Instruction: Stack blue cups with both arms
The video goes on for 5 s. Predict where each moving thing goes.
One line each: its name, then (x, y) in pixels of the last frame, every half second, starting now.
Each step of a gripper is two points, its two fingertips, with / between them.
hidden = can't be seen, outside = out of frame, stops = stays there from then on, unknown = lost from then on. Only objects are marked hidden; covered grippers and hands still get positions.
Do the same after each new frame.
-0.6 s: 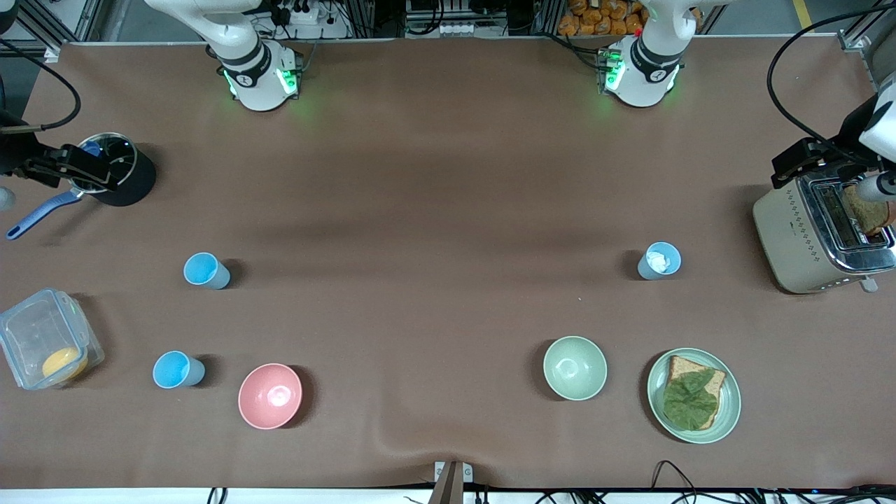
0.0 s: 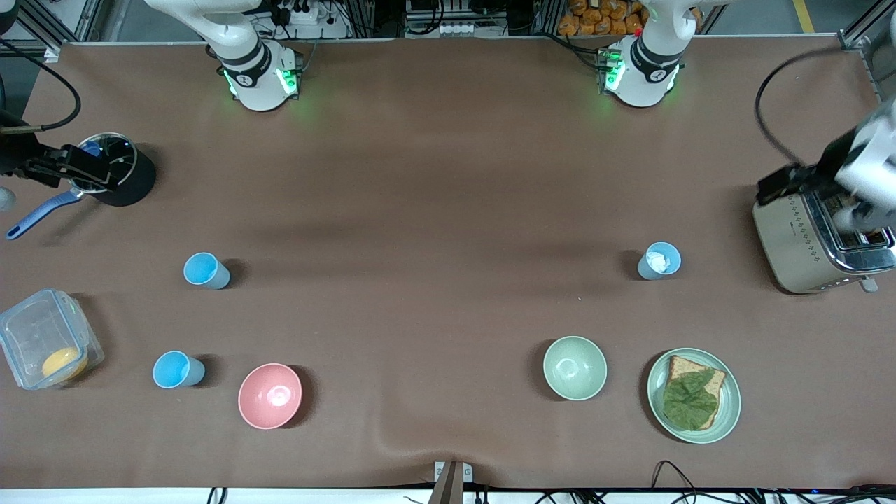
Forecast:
pale blue cup with white contents: (659, 260) (659, 260) (659, 260) (659, 260) (650, 261) (600, 267) (494, 247) (465, 241) stops
bright blue cup: (206, 270) (206, 270) (206, 270) (206, 270) (206, 270) (207, 270) (208, 270) (210, 272) (211, 265) (254, 249) (356, 230)
robot's left gripper: (762, 202)/(819, 196) (692, 260)/(734, 256) (666, 259)/(704, 256) (662, 259)/(682, 257) (665, 263)/(667, 263) (616, 271)/(617, 271) (503, 247)/(504, 247) (478, 241)/(479, 241) (470, 248)/(484, 246) (512, 264)/(554, 255) (646, 252)/(691, 237)
robot's right gripper: (62, 183)/(115, 186) (77, 198)/(127, 203) (124, 254)/(167, 258) (143, 266)/(181, 268) (163, 273)/(200, 273) (177, 272)/(212, 271) (181, 271)/(211, 270) (197, 271)/(200, 271) (191, 270)/(193, 270) (233, 254)/(235, 254) (346, 229)/(347, 229)

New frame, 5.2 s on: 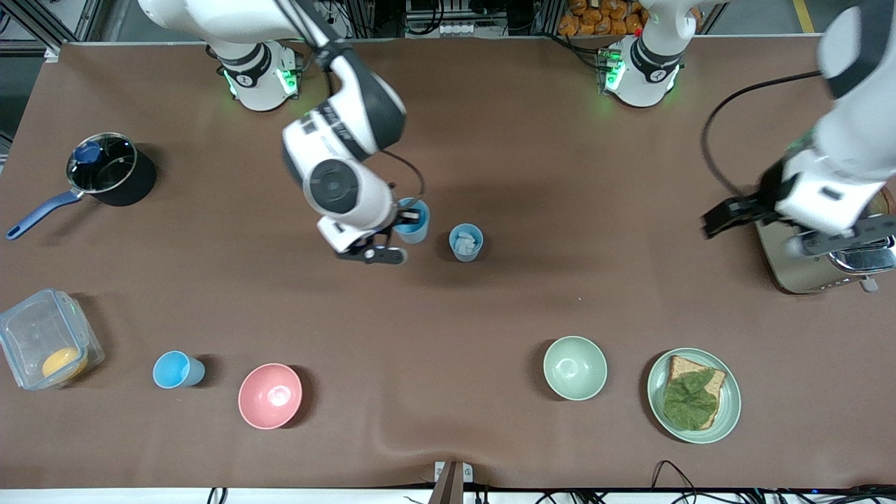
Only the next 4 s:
bright blue cup: (412, 220) (451, 227) (466, 231) stops
robot's left gripper: (708, 234)/(759, 221) (767, 202)/(826, 195) (787, 189)/(848, 181) (785, 183)/(846, 176) (780, 179)/(841, 172) (776, 177)/(838, 170) (770, 174)/(831, 168) stops
robot's right gripper: (396, 219)/(398, 220) (436, 225)/(437, 225) (451, 228)/(453, 228) (446, 228)/(458, 230) (365, 254)/(405, 259) (217, 275)/(260, 273) (100, 222)/(148, 219) (46, 194)/(100, 194) (65, 185)/(119, 186)

